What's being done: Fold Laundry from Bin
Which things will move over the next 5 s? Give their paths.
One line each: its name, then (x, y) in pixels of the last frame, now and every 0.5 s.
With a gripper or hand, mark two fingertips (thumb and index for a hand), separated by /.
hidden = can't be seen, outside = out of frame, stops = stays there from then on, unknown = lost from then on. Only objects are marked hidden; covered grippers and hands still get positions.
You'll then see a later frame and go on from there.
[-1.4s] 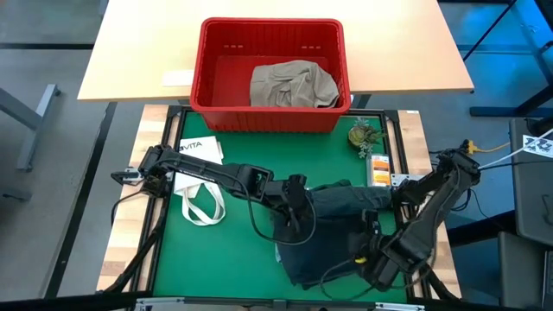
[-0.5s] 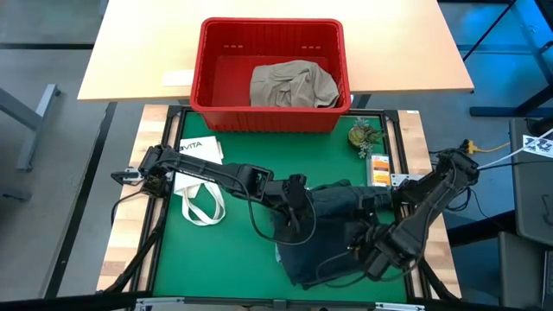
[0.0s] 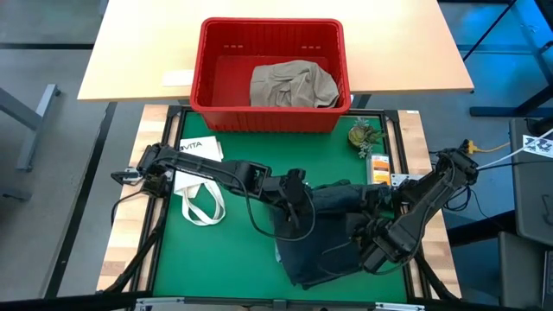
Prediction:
left gripper: (296, 228)/(300, 226) (292, 227)/(299, 223) (288, 225)/(298, 221) (284, 224)/(297, 218) (290, 240)/(302, 226) (295, 255)/(306, 234) (302, 263)/(311, 244) (309, 265)/(316, 250) stops
right gripper: (353, 229)/(356, 223) (356, 224)/(358, 215) (359, 219)/(361, 206) (362, 214)/(363, 198) (363, 231)/(365, 214) (364, 246)/(365, 230) (360, 257)/(361, 243) (358, 260)/(359, 246) (363, 266)/(365, 251) (371, 271)/(375, 255) (366, 265)/(369, 250)

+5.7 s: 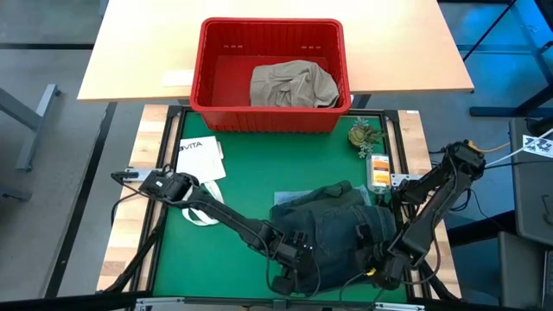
left gripper: (310, 263)/(314, 257) (308, 257)/(311, 253) (307, 245)/(310, 243) (306, 234)/(310, 232) (303, 232)/(307, 231) (299, 233)/(303, 232) (296, 227)/(305, 224) (294, 213)/(306, 209) (294, 205)/(304, 200) stops
right gripper: (356, 254)/(357, 248) (353, 251)/(354, 248) (353, 243)/(354, 239) (353, 234)/(354, 231) (355, 234)/(356, 230) (356, 235)/(358, 232) (359, 232)/(362, 224) (363, 226)/(364, 216) stops

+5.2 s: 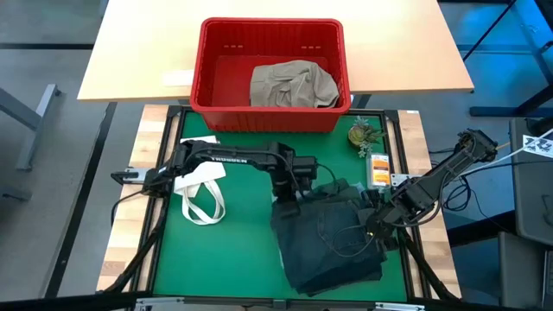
dark blue jeans: (329, 236) (325, 232) (322, 230) (322, 230) (323, 232) (329, 240) (334, 249) (339, 256) stops
light blue folded cloth: (322, 226) (320, 225) (319, 224) (319, 224) (320, 225) (324, 231) (328, 236) (332, 241) stops
left gripper: (296, 201)/(304, 196) (295, 198)/(304, 193) (294, 194)/(303, 188) (291, 189)/(302, 183) (291, 199)/(301, 194) (293, 211)/(301, 206) (294, 223)/(301, 218) (296, 234)/(301, 229) (296, 240)/(301, 233) (295, 248)/(302, 240) (295, 258)/(302, 249)
right gripper: (364, 228)/(365, 219) (363, 228)/(365, 219) (363, 228)/(365, 219) (362, 227)/(363, 218) (356, 225)/(358, 218) (357, 229)/(358, 222) (357, 233)/(359, 227) stops

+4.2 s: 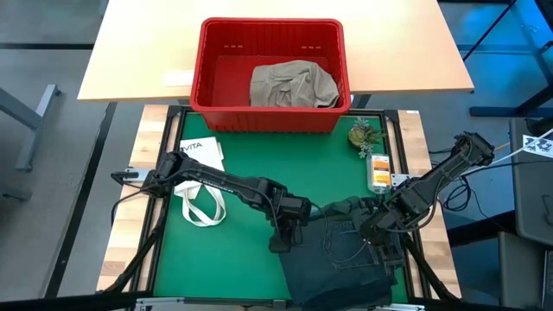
left gripper: (296, 242)/(302, 235) (295, 252)/(302, 244) (295, 262)/(302, 252) (296, 264)/(303, 252) (297, 247)/(303, 232) (281, 129)/(283, 113) (261, 83)/(264, 70) (259, 81)/(261, 68) stops
right gripper: (358, 234)/(359, 228) (357, 235)/(359, 228) (357, 235)/(359, 229) (357, 237)/(359, 229) (357, 241)/(359, 229) (352, 232)/(353, 218) (322, 194)/(325, 178) (313, 152)/(317, 139) (304, 110)/(310, 100) (295, 85)/(301, 75) (286, 86)/(293, 76)

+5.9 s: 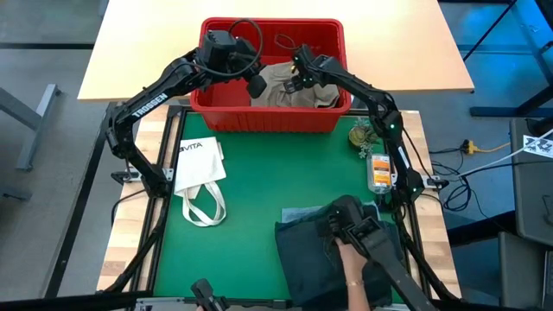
beige garment: (293, 86) (293, 87) (292, 87) (287, 86) (276, 84) (272, 81) (294, 78) (308, 84) stops
left gripper: (258, 81)/(263, 67) (258, 81)/(263, 67) (258, 81)/(263, 67) (257, 79)/(262, 64) (255, 73)/(260, 59) (249, 66)/(252, 53) (231, 68)/(226, 56) (228, 105)/(225, 93) (245, 114)/(241, 102) (254, 117)/(250, 105) (257, 114)/(254, 105)
right gripper: (288, 89)/(291, 84) (285, 87)/(288, 82) (282, 84)/(285, 80) (277, 77)/(279, 73) (268, 61)/(269, 58) (265, 47)/(266, 44) (290, 38)/(291, 34) (302, 37)/(302, 34) stops
hand on the right: (337, 238)/(348, 231) (336, 237)/(347, 229) (335, 235)/(346, 228) (334, 238)/(344, 230) (334, 247)/(343, 238) (345, 260)/(353, 249) (393, 286)/(401, 278) (410, 305)/(417, 296) stops

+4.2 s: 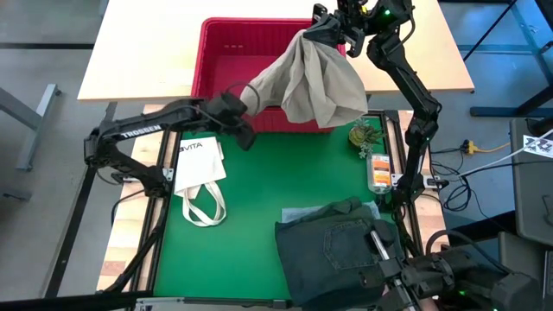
beige garment: (308, 84) (308, 85) (307, 86) (306, 86) (303, 83) (301, 86) (303, 112) (287, 144) (279, 163) (274, 178) (272, 178)
left gripper: (251, 118)/(248, 105) (255, 116)/(252, 105) (259, 113)/(255, 105) (263, 108)/(259, 102) (259, 92)/(256, 89) (228, 79)/(226, 76) (223, 113)/(222, 111) (221, 130)/(219, 128) (221, 142)/(220, 139) (222, 151)/(221, 148) (221, 150)/(220, 146)
right gripper: (302, 36)/(302, 33) (302, 36)/(302, 33) (302, 36)/(302, 33) (303, 35)/(304, 31) (317, 26)/(318, 22) (346, 21)/(347, 17) (343, 53)/(343, 50) (328, 107)/(327, 103) (320, 132)/(318, 128) (313, 149)/(312, 145) (309, 152)/(309, 147)
hand on the right: (410, 305)/(417, 296) (410, 305)/(417, 296) (410, 305)/(417, 296) (407, 304)/(415, 295) (397, 298)/(408, 289) outside outside outside outside outside outside

